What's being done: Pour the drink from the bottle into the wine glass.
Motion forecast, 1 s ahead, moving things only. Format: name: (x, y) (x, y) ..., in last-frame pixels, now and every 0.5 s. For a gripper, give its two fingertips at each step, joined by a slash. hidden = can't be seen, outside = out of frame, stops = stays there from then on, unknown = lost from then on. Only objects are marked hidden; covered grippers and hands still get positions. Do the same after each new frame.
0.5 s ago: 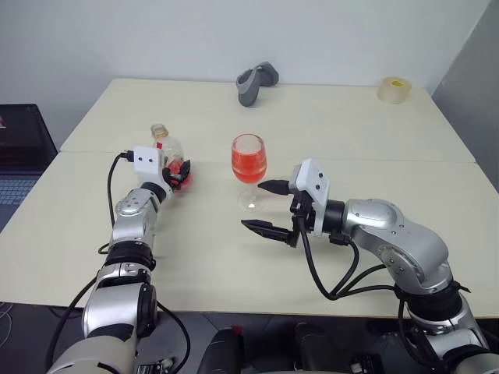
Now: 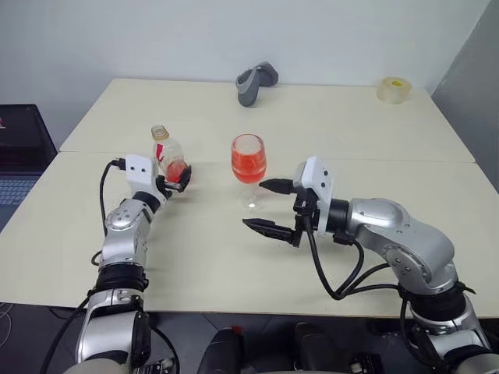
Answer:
left gripper: (151, 161)/(190, 166) (133, 168)/(172, 173) (134, 184)/(172, 188)
right gripper: (242, 221)/(258, 185) (274, 207)/(296, 180) (324, 192)/(352, 182)

